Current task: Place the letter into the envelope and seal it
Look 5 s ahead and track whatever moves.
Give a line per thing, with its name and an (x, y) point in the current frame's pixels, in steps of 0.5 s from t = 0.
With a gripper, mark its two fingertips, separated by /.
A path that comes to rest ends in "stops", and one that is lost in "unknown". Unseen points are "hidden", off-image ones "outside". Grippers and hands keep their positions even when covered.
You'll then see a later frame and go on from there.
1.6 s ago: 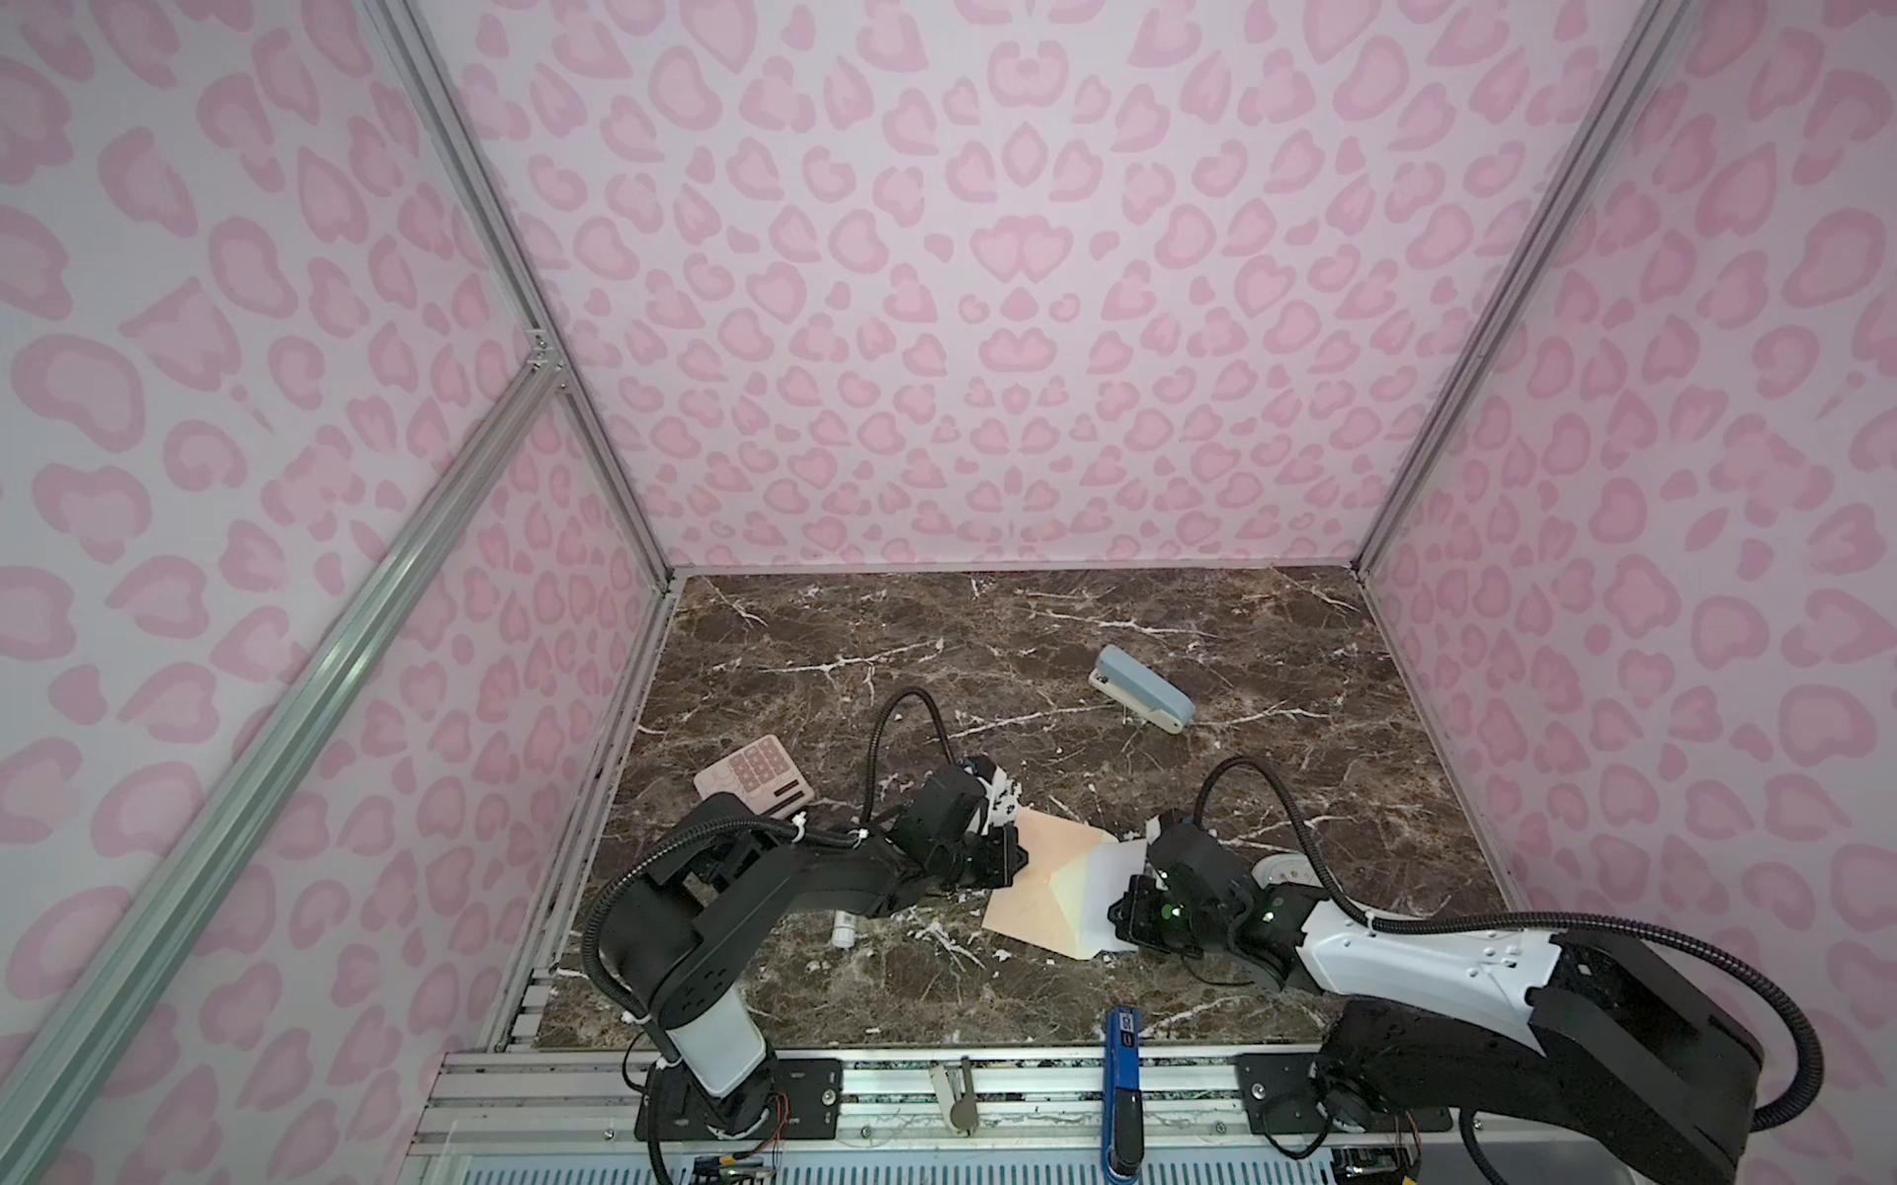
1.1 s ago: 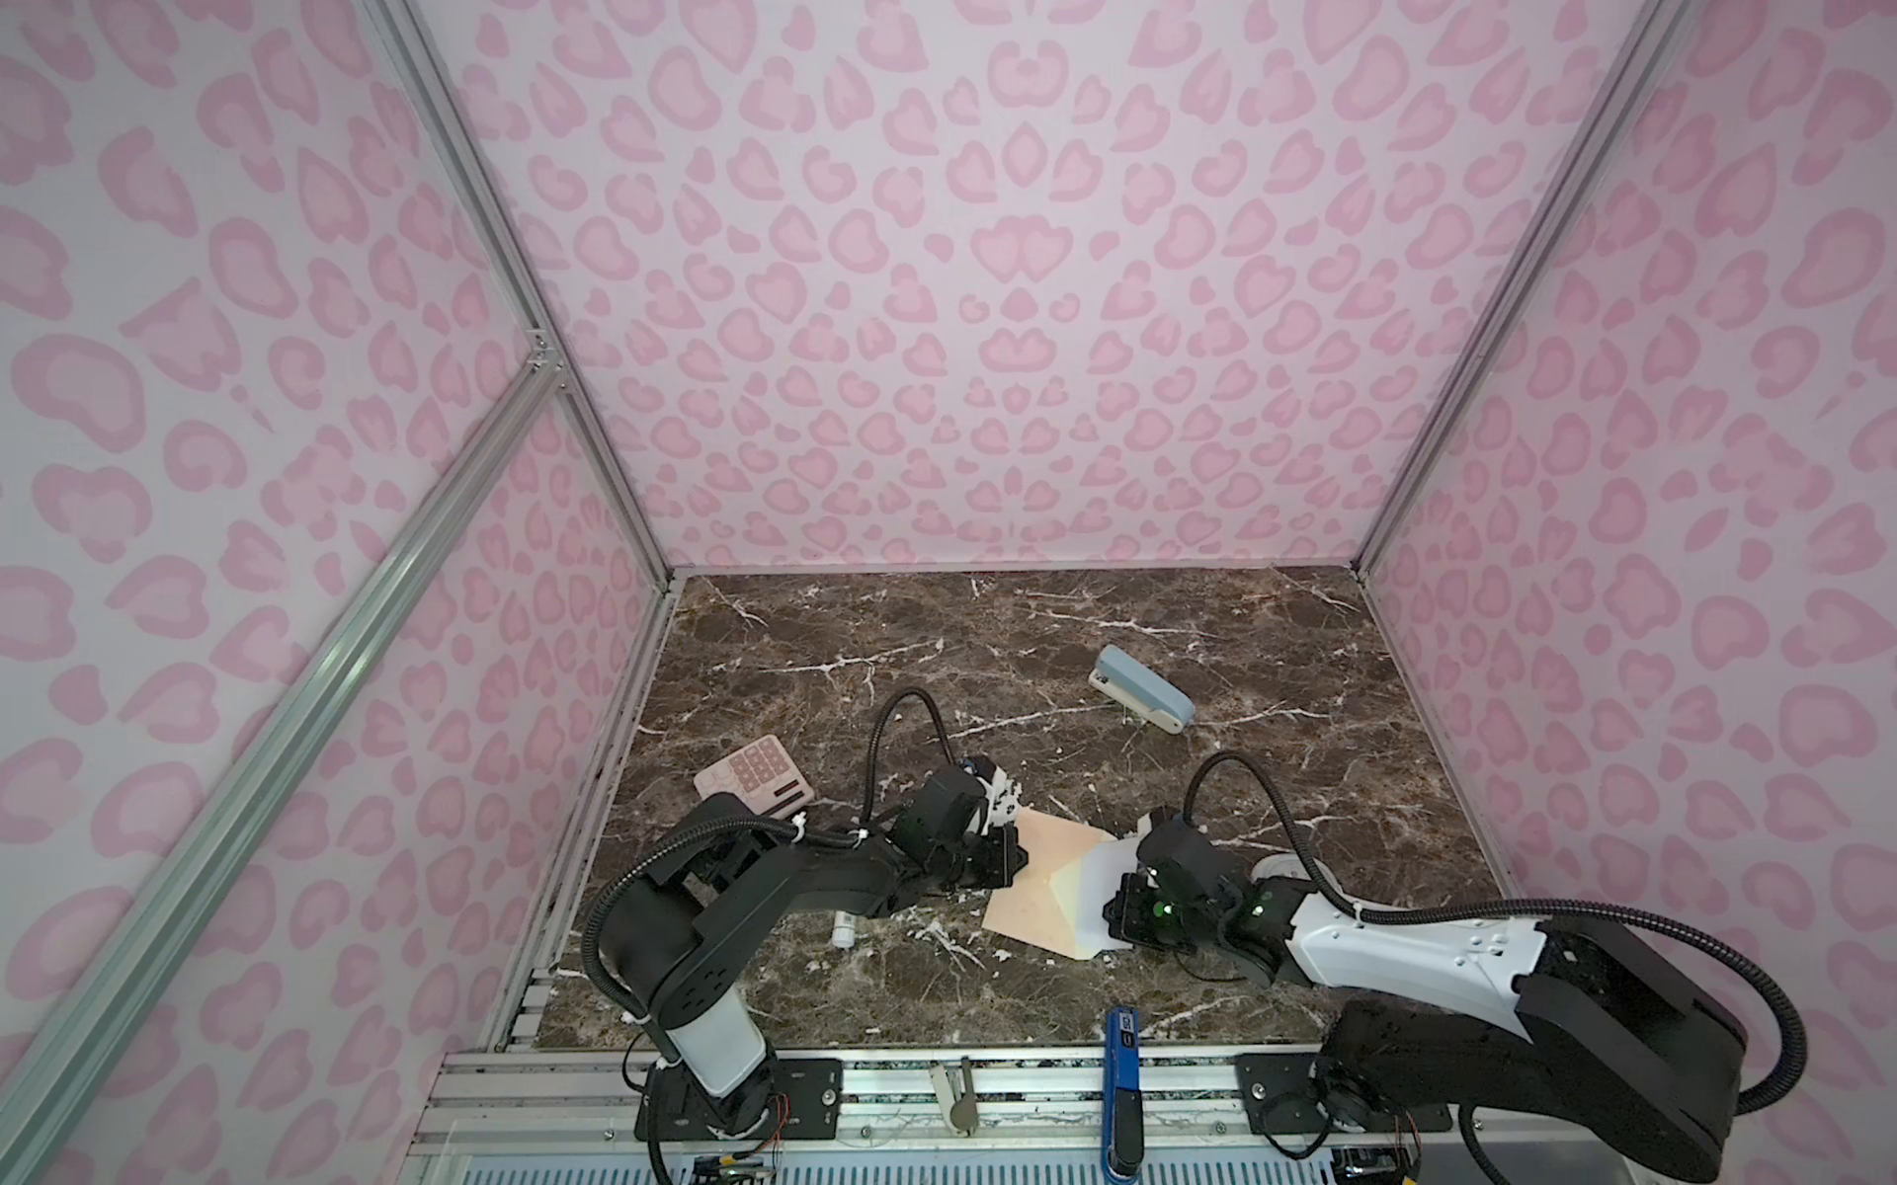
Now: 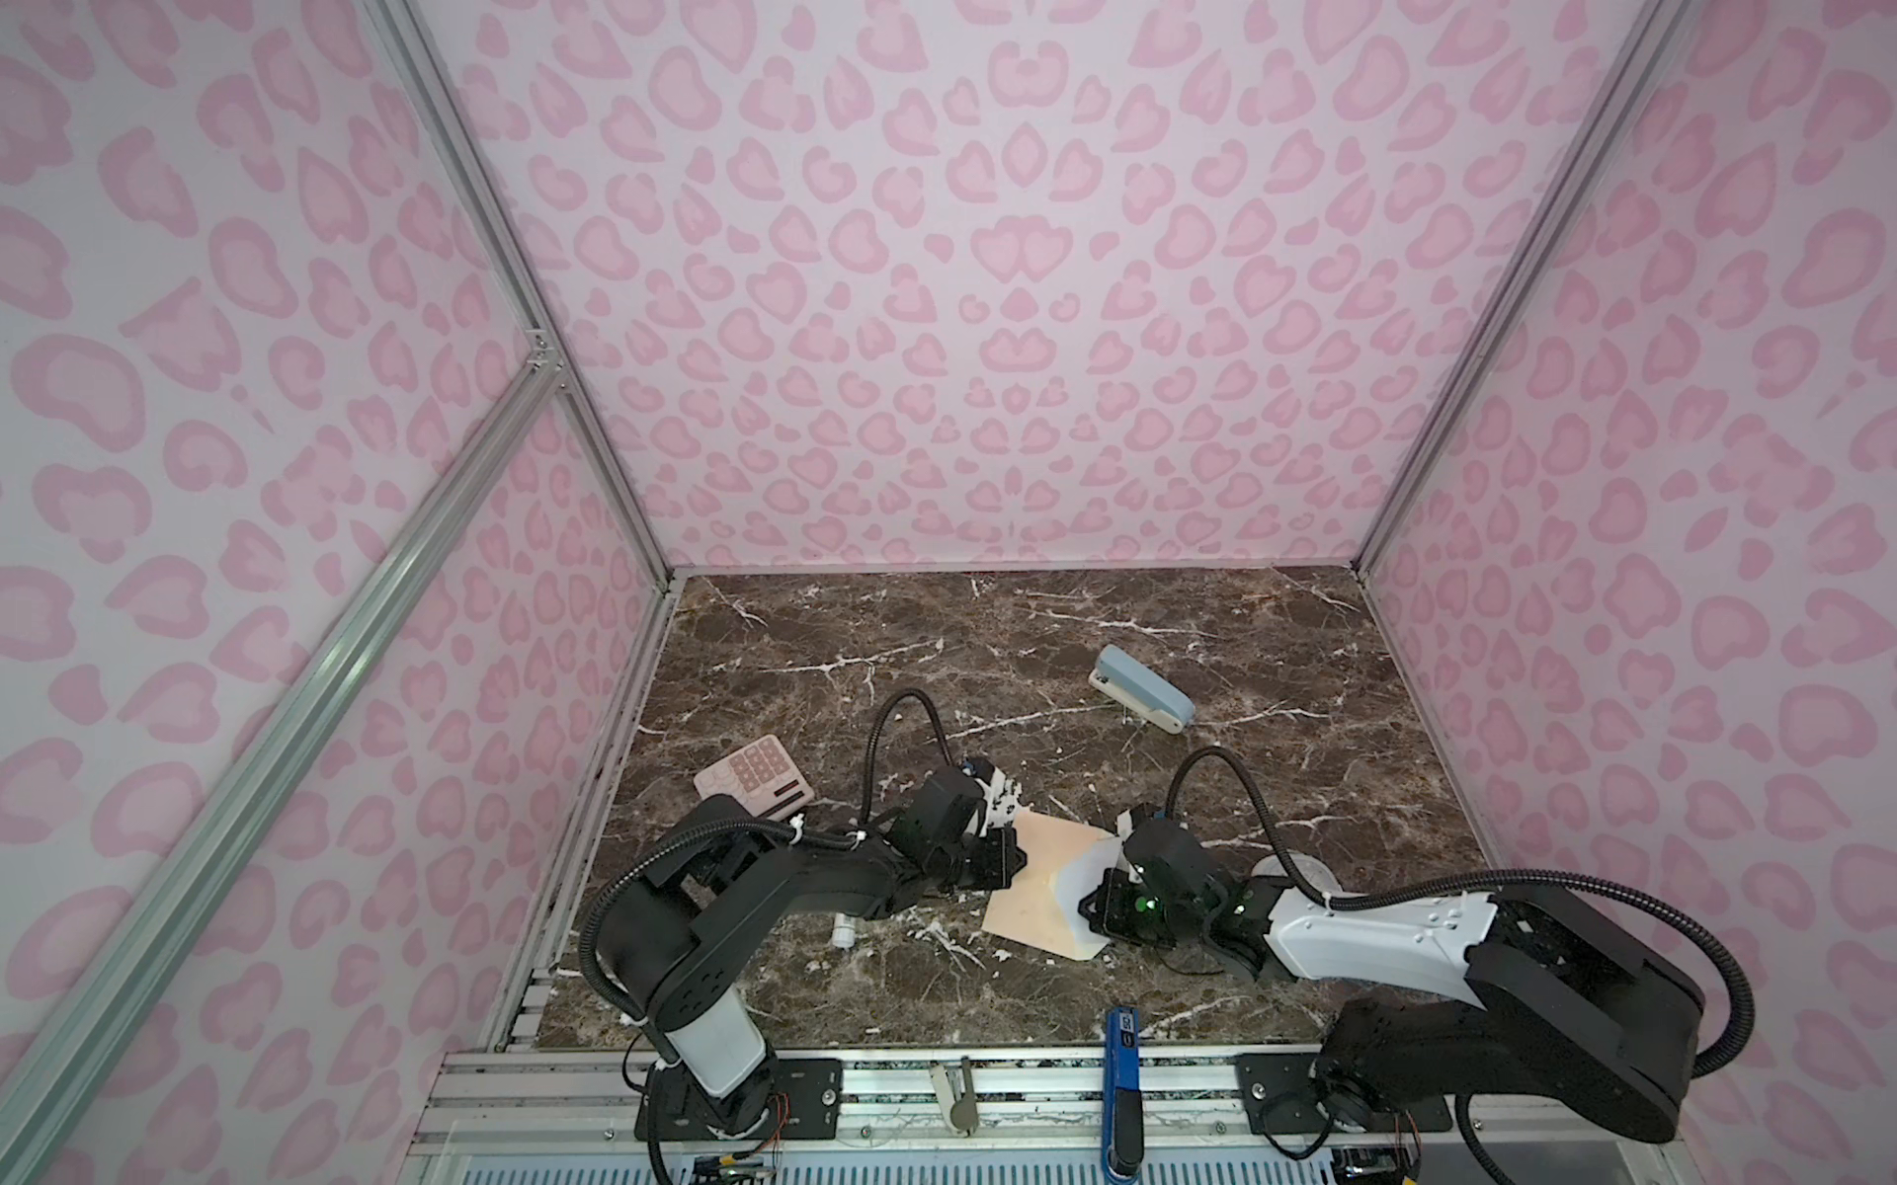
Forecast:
robot's left gripper: (1023, 865)/(1024, 865) (1022, 866)/(1022, 866) (1022, 866)/(1022, 866) (1022, 866)/(1022, 866) (1022, 867)/(1022, 867) (1017, 869)/(1018, 869) (1010, 873)/(1011, 873) (1007, 874)/(1008, 874) (1006, 875)/(1007, 875) (990, 875)/(1016, 875) (962, 877)/(991, 877)
robot's right gripper: (1081, 910)/(1082, 910) (1068, 904)/(1087, 911) (1088, 900)/(1112, 909) (1090, 903)/(1101, 907) (1080, 901)/(1090, 905) (1065, 898)/(1077, 903) (1055, 891)/(1068, 897) (1043, 887)/(1061, 893) (1062, 890)/(1093, 898) stops

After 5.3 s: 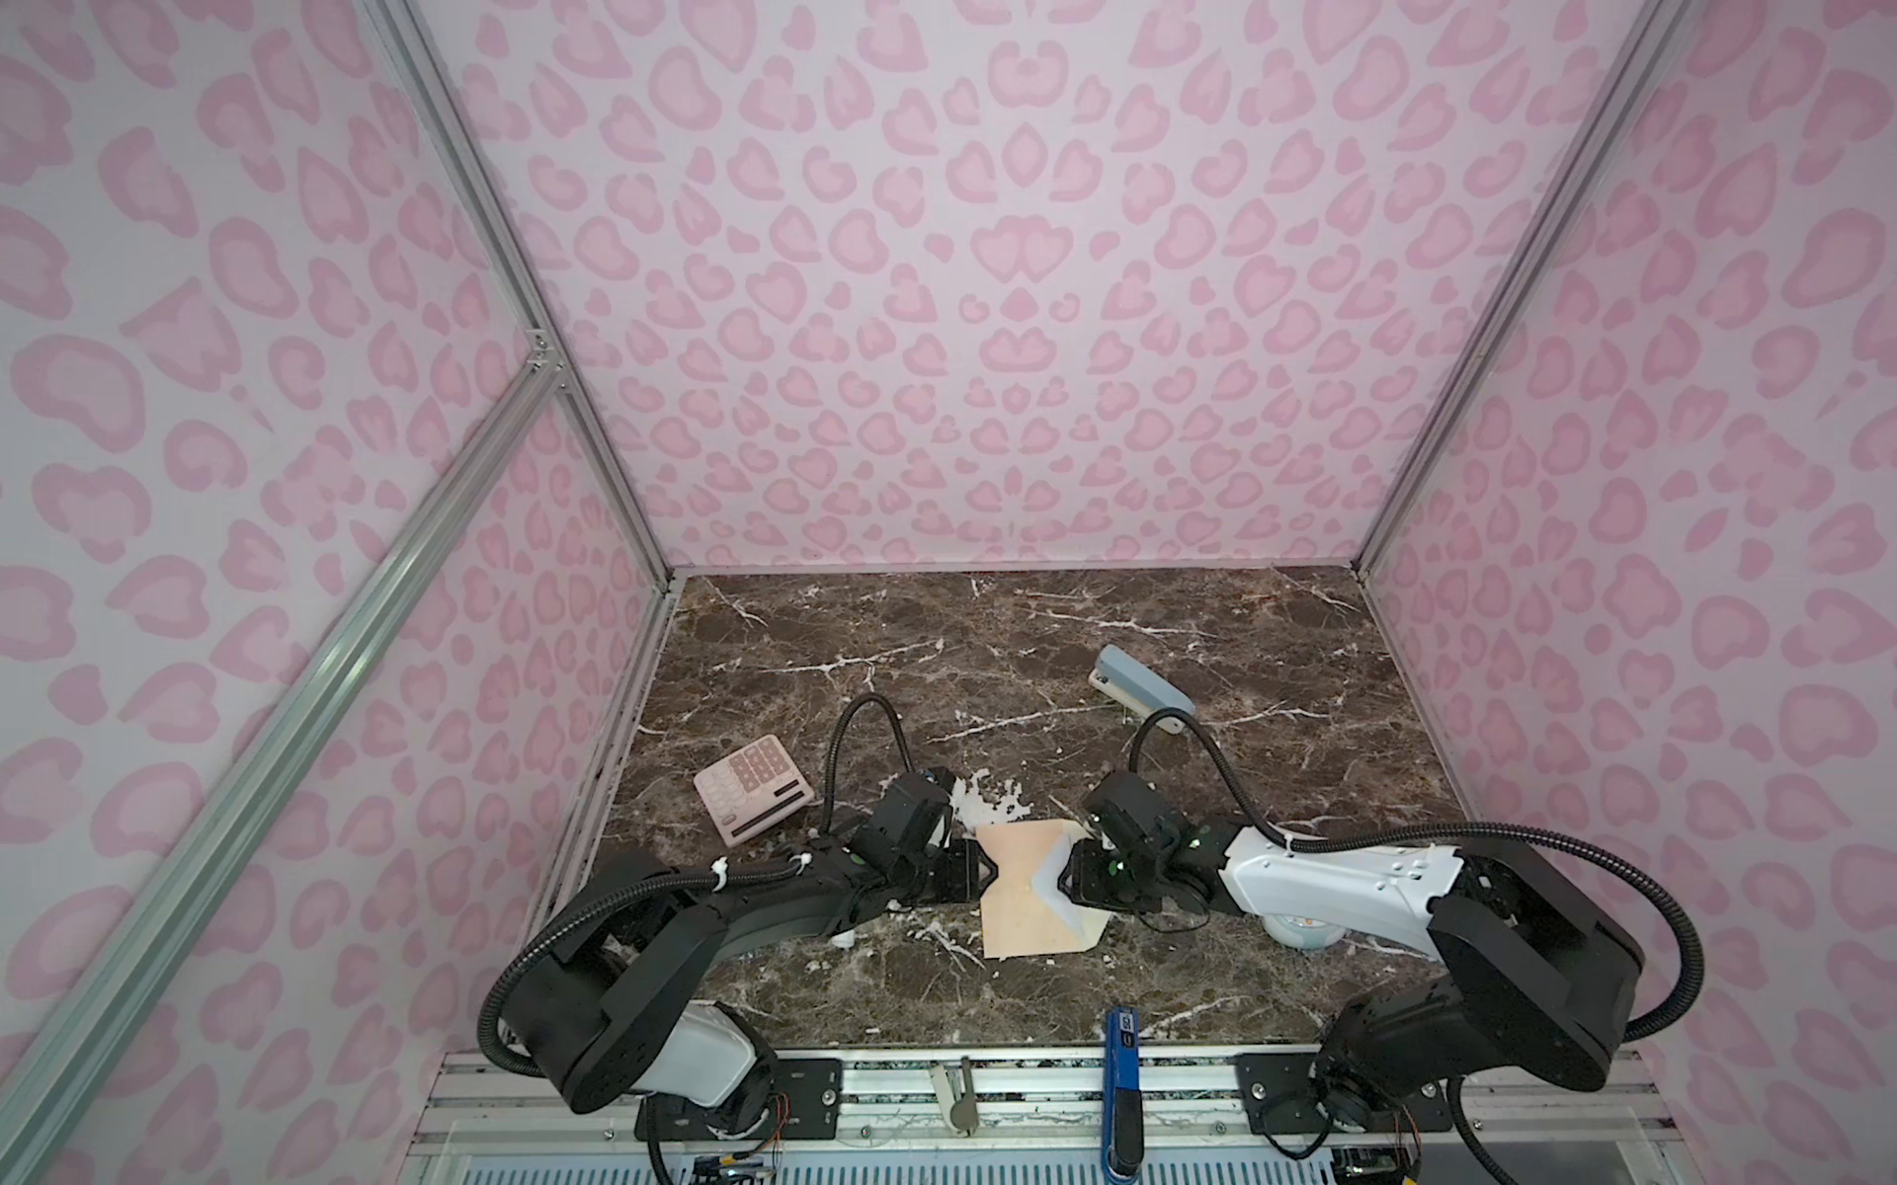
robot's left gripper: (971, 875)/(996, 875) (979, 874)/(1000, 873) (978, 874)/(999, 874) (976, 877)/(998, 876) (976, 877)/(998, 877) (974, 881)/(995, 880) (972, 883)/(994, 882) (978, 881)/(999, 880) (979, 879)/(1001, 879) (972, 876)/(996, 876) (940, 816)/(973, 816)
robot's right gripper: (1060, 885)/(1089, 890) (1056, 884)/(1083, 889) (1046, 885)/(1073, 890) (1037, 887)/(1065, 891) (1030, 887)/(1060, 891) (1027, 884)/(1064, 889) (1026, 880)/(1064, 884) (1023, 868)/(1061, 872) (1017, 866)/(1055, 870) (1025, 849)/(1064, 852) (1033, 831)/(1070, 832)

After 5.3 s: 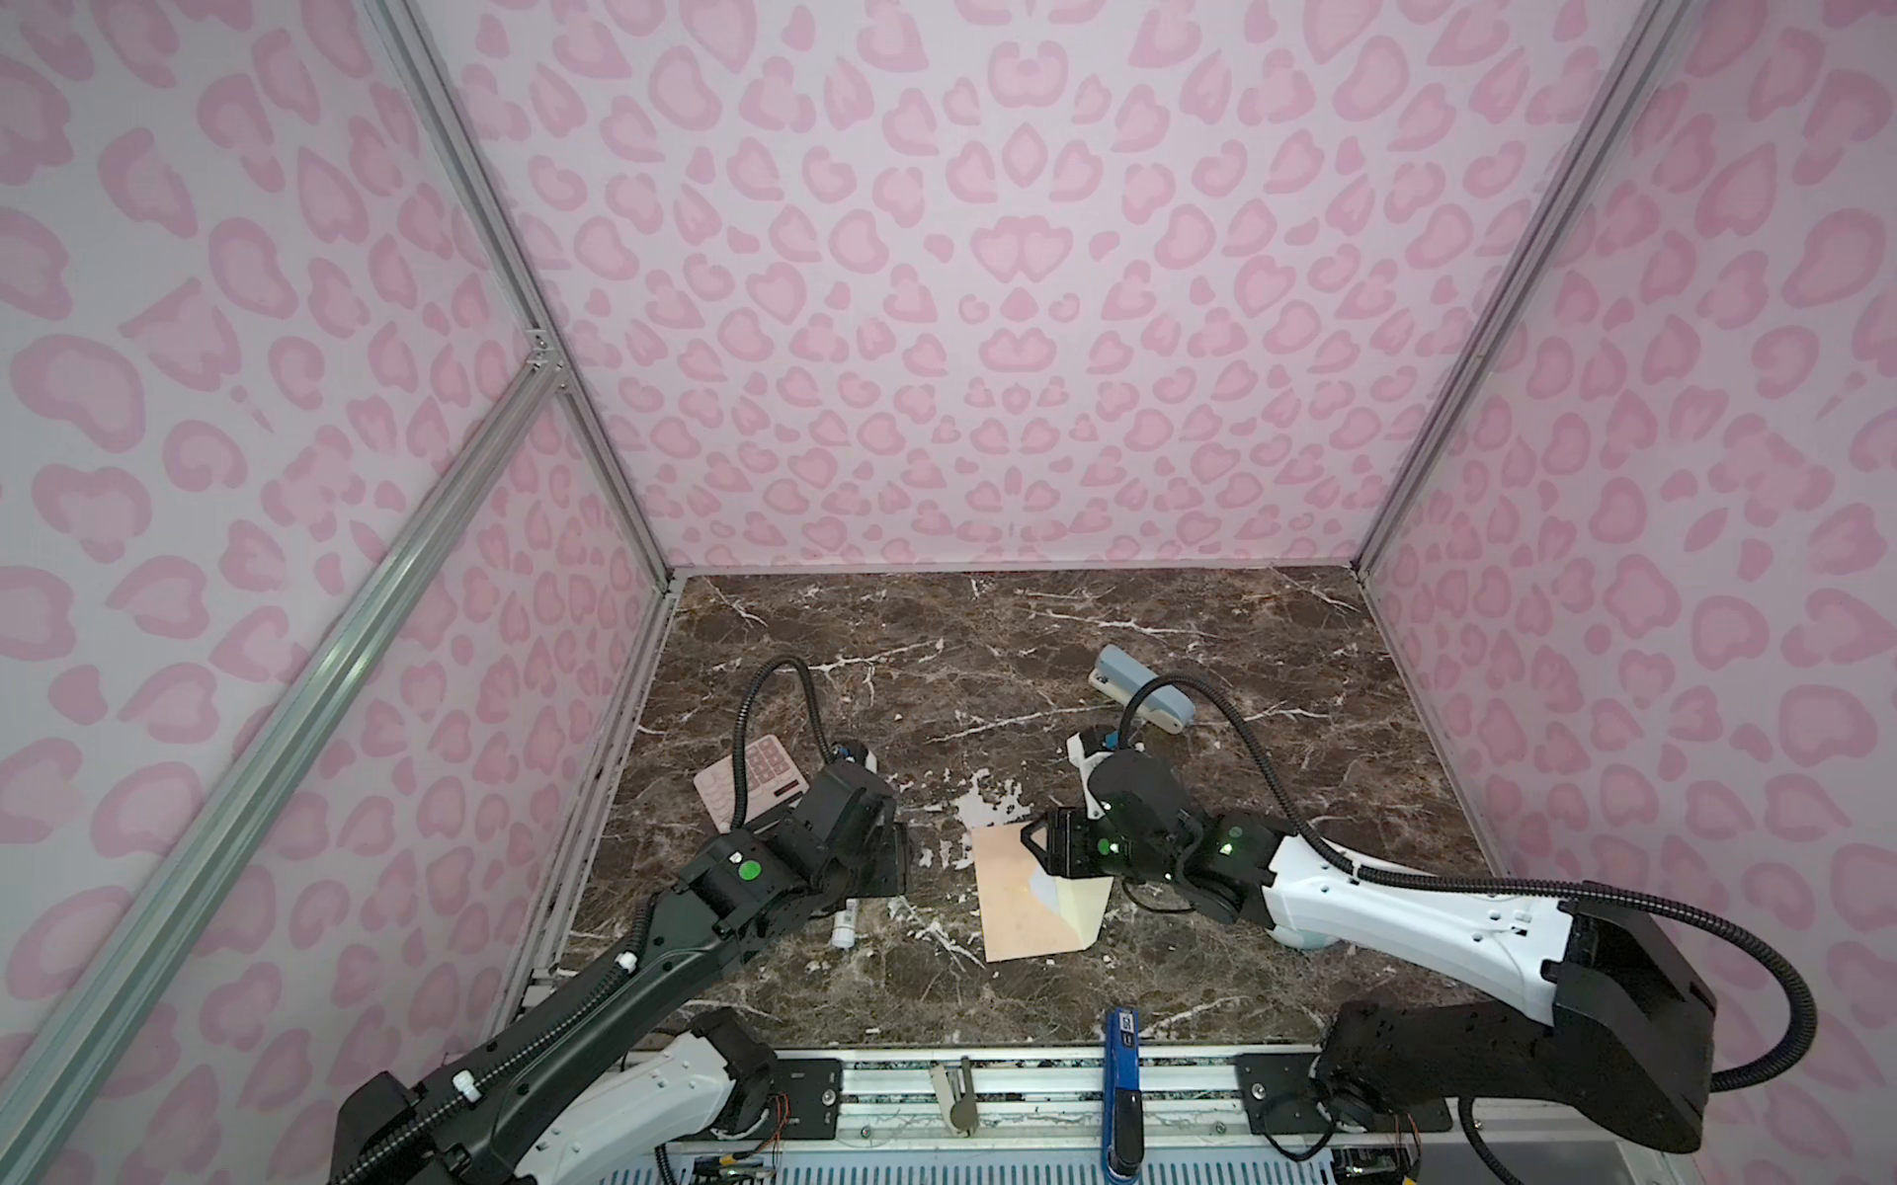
white glue stick: (845, 918) (845, 918) (847, 918) (860, 918) (863, 912) (870, 914) (871, 915) (879, 889) (914, 832) (962, 782) (996, 791)
clear glue cap: (842, 942) (842, 942) (845, 942) (863, 942) (862, 936) (867, 940) (868, 942) (876, 912) (915, 832) (969, 755) (1008, 764)
robot's left gripper: (864, 850)/(912, 848) (823, 885)/(876, 882) (830, 890)/(864, 887) (848, 899)/(875, 898) (861, 897)/(881, 897) (867, 902)/(886, 903) (864, 905)/(889, 907) (870, 894)/(890, 896) (905, 792)/(925, 796) (972, 771)/(991, 782) (1007, 772)/(1024, 786)
robot's right gripper: (1023, 836)/(1060, 835) (991, 881)/(1025, 867) (980, 901)/(1014, 880) (984, 901)/(1018, 880) (986, 901)/(1020, 880) (989, 900)/(1023, 879) (999, 896)/(1034, 876) (1001, 891)/(1035, 872) (1029, 812)/(1066, 796) (1024, 747)/(1062, 733) (1001, 758)/(1041, 743)

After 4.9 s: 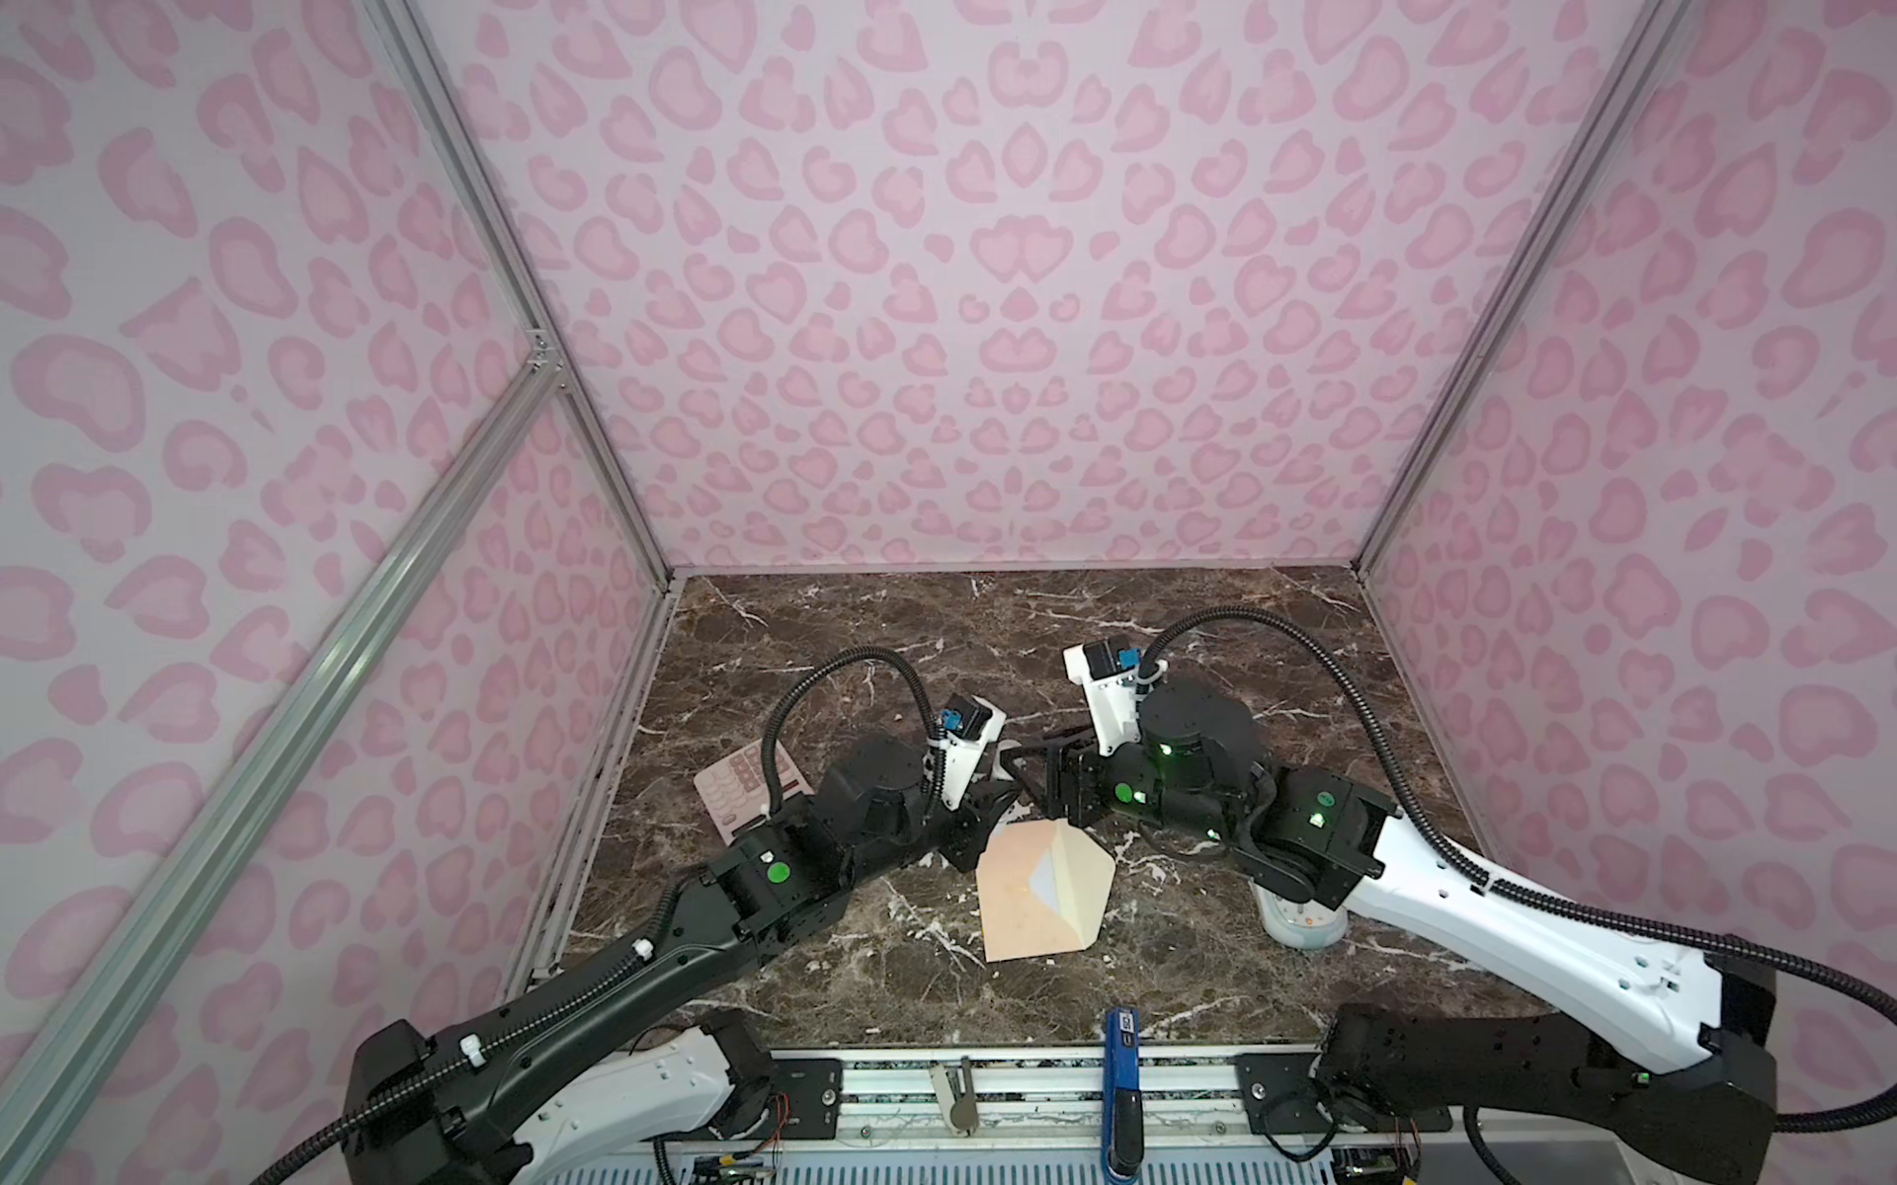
clear glue cap: (1005, 764) (1018, 765) (1026, 767) (1026, 767) (1026, 767) (1026, 767) (1026, 766) (1026, 765) (1034, 741) (1076, 714) (1186, 803)
robot's right gripper: (1003, 756)/(1042, 740) (1004, 760)/(1033, 750) (1011, 754)/(1030, 749) (1019, 748)/(1036, 742) (1021, 744)/(1038, 739) (1017, 748)/(1034, 743) (1009, 752)/(1037, 744) (1013, 750)/(1031, 745) (1026, 735)/(1042, 731) (1073, 708)/(1089, 705) (1186, 781)/(1204, 783)

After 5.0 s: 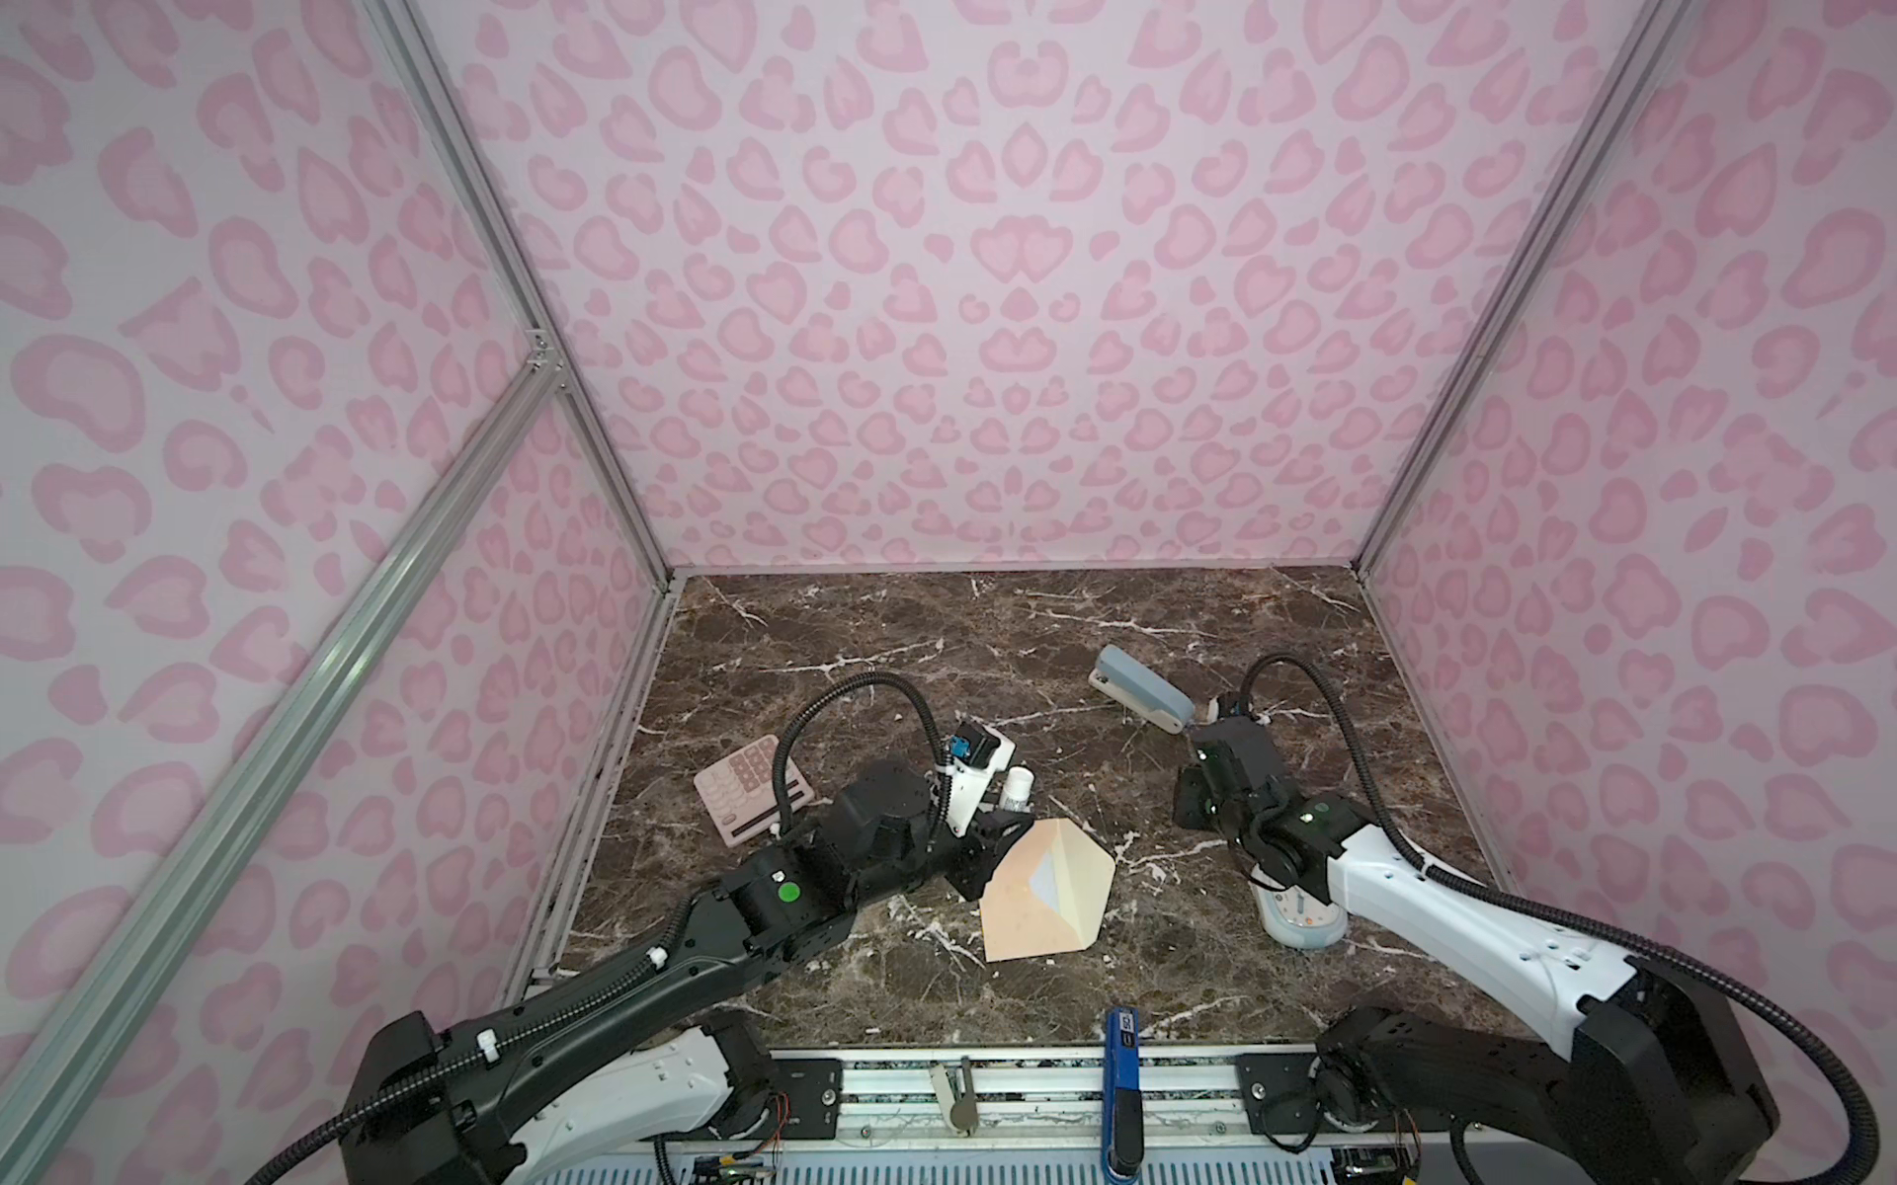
white glue stick: (1011, 803) (1008, 801) (1005, 794) (1005, 791) (999, 794) (981, 752) (1022, 736) (1046, 722) stops
robot's left gripper: (1017, 804)/(1033, 819) (1016, 804)/(1032, 818) (1013, 798)/(1029, 812) (1010, 795)/(1027, 809) (1006, 797)/(1022, 811) (987, 753)/(1005, 764) (1043, 722)/(1058, 734) (1059, 719)/(1076, 730) stops
robot's right gripper: (1186, 781)/(1204, 783) (1192, 794)/(1209, 798) (1189, 791)/(1205, 795) (1186, 794)/(1207, 799) (1181, 790)/(1211, 797) (1169, 735)/(1202, 740) (1079, 809)/(1098, 785) (1038, 823)/(1068, 785) (1043, 782)/(1078, 756) (1043, 764)/(1073, 743) (1044, 754)/(1071, 737)

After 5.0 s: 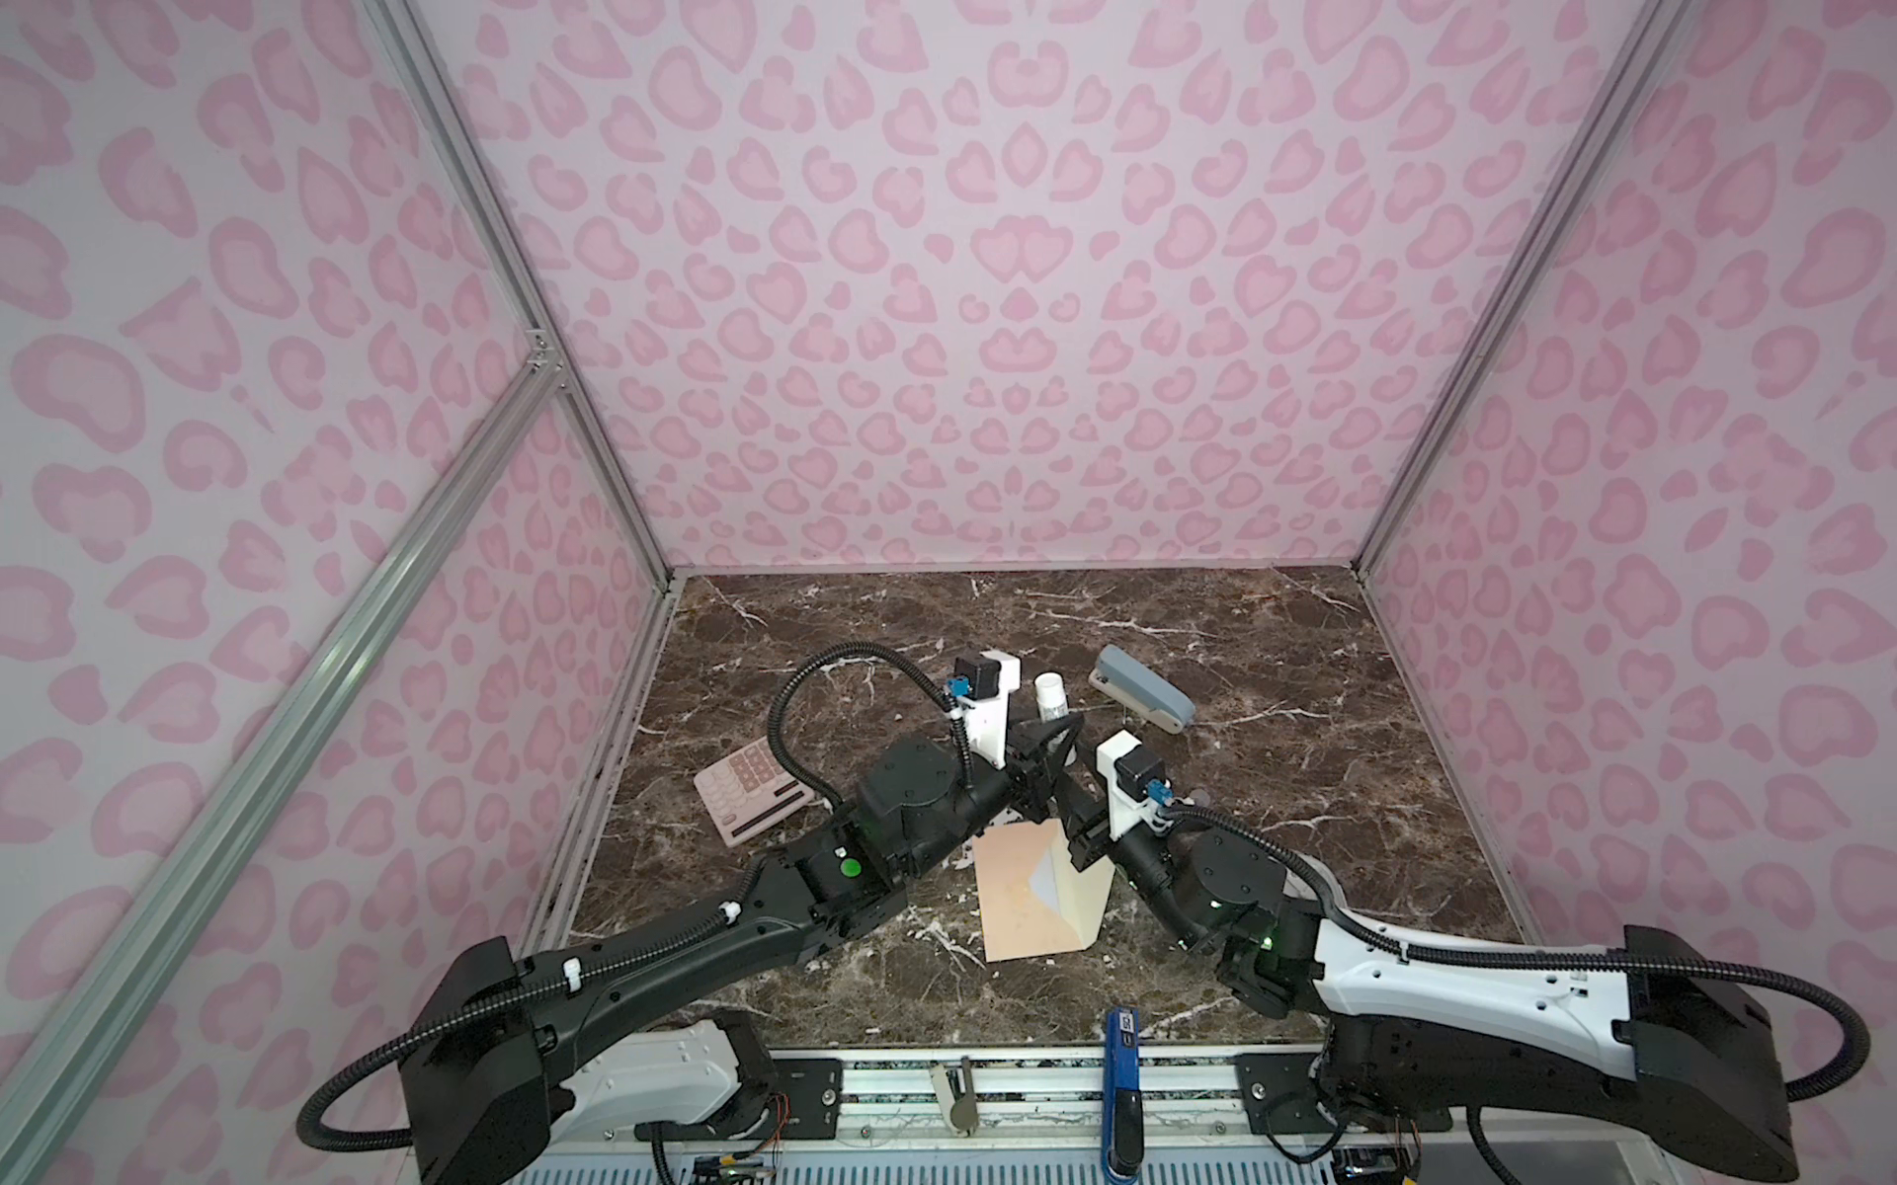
white glue stick: (1055, 714) (1058, 714) (1043, 742) (1028, 771) (975, 729) (985, 709) (994, 700) (1003, 704) (1010, 705) (1008, 729) (1005, 758)
robot's left gripper: (1064, 709)/(1082, 717) (1069, 709)/(1087, 718) (1056, 739)/(1068, 755) (1048, 773)/(1057, 792) (987, 722)/(1003, 733) (994, 700)/(1012, 705) (1005, 690)/(1023, 694) (1012, 694)/(1029, 698) (1015, 696)/(1033, 700) (1026, 723)/(1041, 732) (1031, 789)/(1039, 807)
robot's right gripper: (1044, 754)/(1071, 737) (1050, 752)/(1068, 740) (1037, 787)/(1048, 770) (1016, 823)/(1021, 805) (1031, 827)/(1059, 778) (992, 798)/(1038, 757) (994, 758)/(1035, 731) (996, 744)/(1025, 726) (1005, 742)/(1024, 730) (1013, 772)/(1028, 757) (1012, 843)/(1017, 825)

